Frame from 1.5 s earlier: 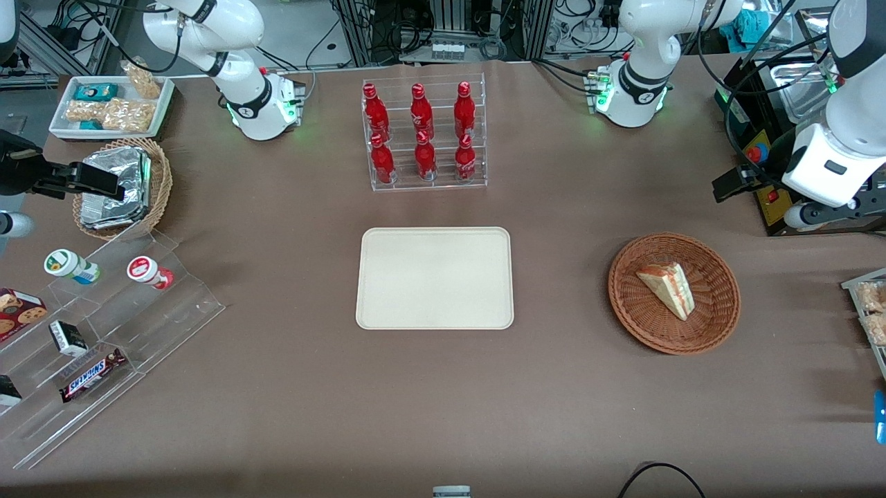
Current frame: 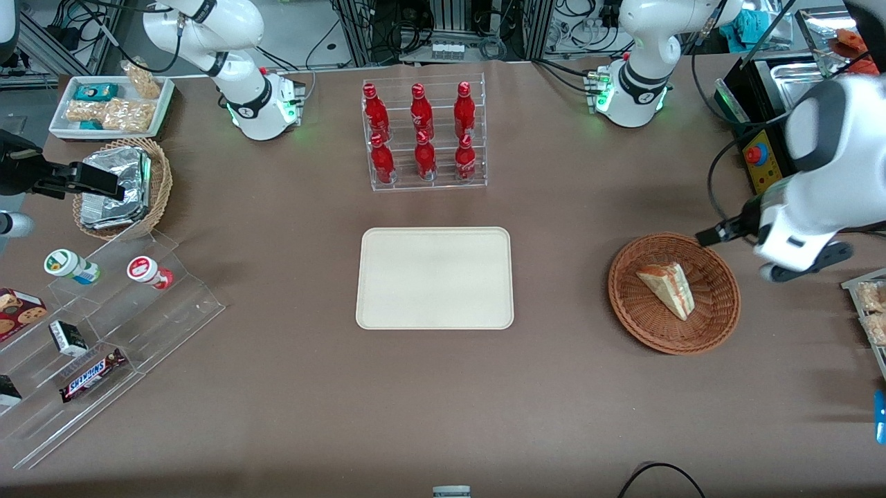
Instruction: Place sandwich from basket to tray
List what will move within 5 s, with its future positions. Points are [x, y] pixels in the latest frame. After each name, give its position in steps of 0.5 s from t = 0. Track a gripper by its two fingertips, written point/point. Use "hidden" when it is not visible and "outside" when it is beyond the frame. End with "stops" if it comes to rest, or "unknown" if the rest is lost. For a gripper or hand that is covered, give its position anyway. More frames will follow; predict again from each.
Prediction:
triangular sandwich: [669, 288] [669, 288] [669, 288] [669, 288] [669, 288] [669, 289] [662, 283] [630, 267] [573, 266] [514, 262] [482, 259]
gripper: [702, 238]/[746, 222] [680, 265]/[713, 244] [671, 281]/[698, 256] [666, 287]/[691, 262] [657, 293]/[678, 270] [662, 286]/[669, 278] [665, 284]/[671, 278] [628, 249]/[635, 246] [571, 245]/[578, 243] [511, 244]/[518, 243] [482, 242]/[489, 241]

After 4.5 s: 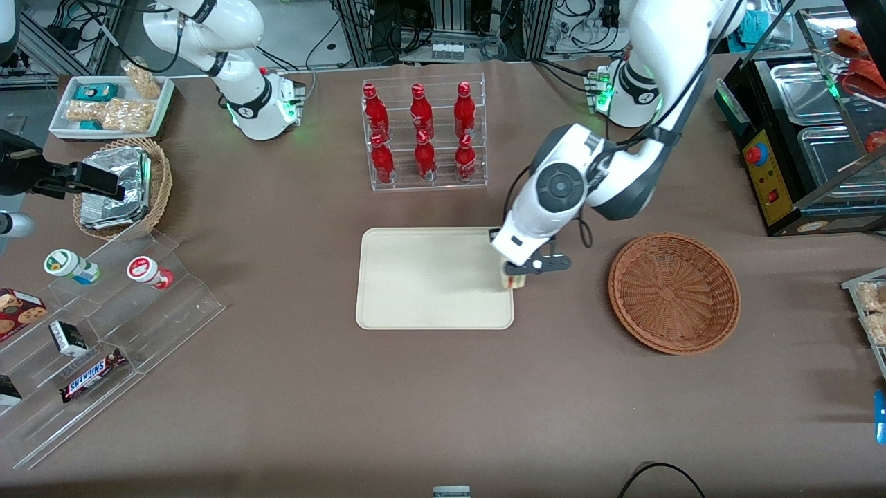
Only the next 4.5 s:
triangular sandwich: [512, 261] [481, 259] [456, 261] [444, 259] [441, 256] [440, 256] hidden [440, 256] stops
gripper: [510, 244]/[517, 243] [481, 242]/[489, 242] [454, 249]/[463, 249] [439, 246]/[449, 245] [430, 244]/[447, 243] [420, 248]/[455, 246] [430, 263]/[468, 259] [519, 260]/[563, 247] [667, 225]/[718, 213] [716, 225]/[767, 212]

